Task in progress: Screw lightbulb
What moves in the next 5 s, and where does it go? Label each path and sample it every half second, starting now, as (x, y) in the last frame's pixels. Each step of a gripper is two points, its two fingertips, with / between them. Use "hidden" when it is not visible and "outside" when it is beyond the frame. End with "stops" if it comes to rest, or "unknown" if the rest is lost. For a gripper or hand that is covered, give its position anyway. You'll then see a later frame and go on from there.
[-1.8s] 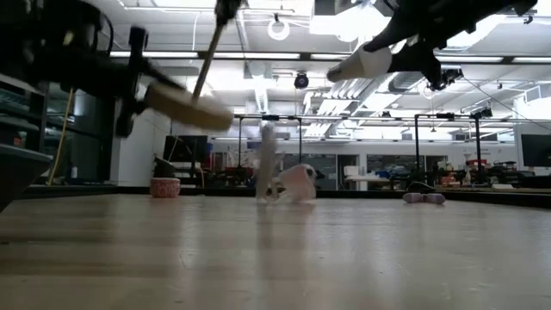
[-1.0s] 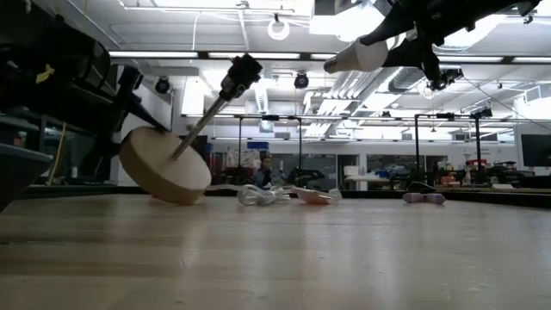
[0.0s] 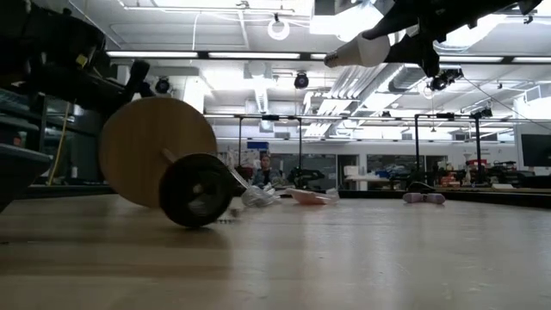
lamp with round wooden base: (169, 161) (169, 161) (169, 161) (169, 161) (169, 161) (172, 161) (182, 160) (181, 159) (175, 156) (168, 152) (193, 94)
white light bulb: (360, 51) (360, 52) (361, 58) (362, 62) (362, 62) (362, 62) (362, 62) (362, 62) stops
bundled clear power cord with tag: (282, 195) (284, 195) (284, 195) (284, 195) (284, 195) (281, 195) (269, 193) (267, 193) (259, 193) (251, 193) (255, 179)
robot's left gripper: (166, 133)/(175, 113) (182, 101)/(187, 77) (169, 39)/(168, 13) (196, 51)/(172, 45) (192, 110)/(145, 106) (203, 174)/(166, 178) (216, 109)/(216, 109) (216, 87)/(207, 85) (200, 176)/(160, 178) (185, 183)/(182, 184) (242, 72)/(242, 71)
robot's right gripper: (363, 41)/(368, 59) (363, 43)/(369, 61) (365, 49)/(372, 66) (364, 54)/(371, 70) (364, 54)/(370, 70) (364, 54)/(370, 70) (364, 54)/(370, 69) (364, 55)/(370, 70) (365, 57)/(371, 72) stops

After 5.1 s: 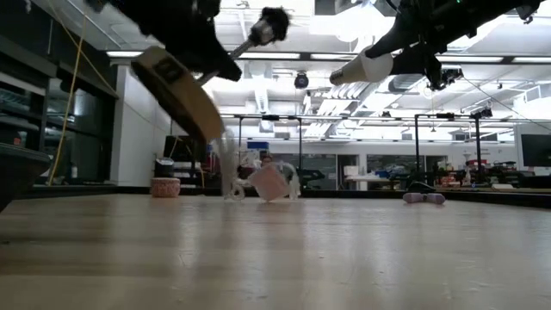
lamp with round wooden base: (200, 79) (191, 121) (179, 148) (175, 147) (159, 148) (151, 148) stops
white light bulb: (363, 66) (363, 66) (362, 65) (363, 62) (363, 61) (402, 102) (467, 171) hidden hidden hidden hidden
bundled clear power cord with tag: (257, 176) (248, 192) stops
robot's left gripper: (240, 73)/(240, 72) (231, 107)/(232, 105) (224, 116)/(229, 107) (182, 111)/(185, 98) (169, 51)/(173, 29) (163, 21)/outside (159, 25)/(163, 1) (157, 29)/(162, 5) (156, 35)/(162, 13) (156, 37)/(163, 15) (158, 53)/(165, 38)
robot's right gripper: (366, 59)/(372, 74) (366, 60)/(373, 74) (365, 58)/(372, 72) (366, 52)/(371, 70) (366, 54)/(372, 74) (372, 65)/(378, 89) (384, 119)/(393, 145) (379, 46)/(376, 81) (391, 49)/(383, 84) (410, 92)/(400, 119) (445, 188)/(435, 195)

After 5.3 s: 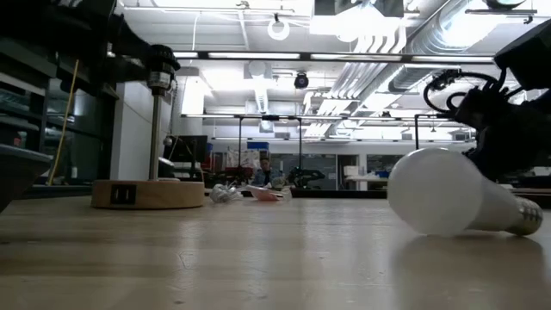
white light bulb: (460, 195) (444, 194) (458, 195) hidden hidden hidden hidden hidden hidden hidden hidden
robot's left gripper: (158, 73)/(164, 58) (157, 86)/(154, 70) (140, 102)/(133, 94) (138, 127)/(138, 127) (138, 133)/(138, 133) (138, 71)/(138, 71) stops
robot's right gripper: (448, 189)/(438, 196) (436, 146)/(426, 162) (435, 130)/(425, 149) (436, 107)/(424, 131) (446, 52)/(429, 86) stops

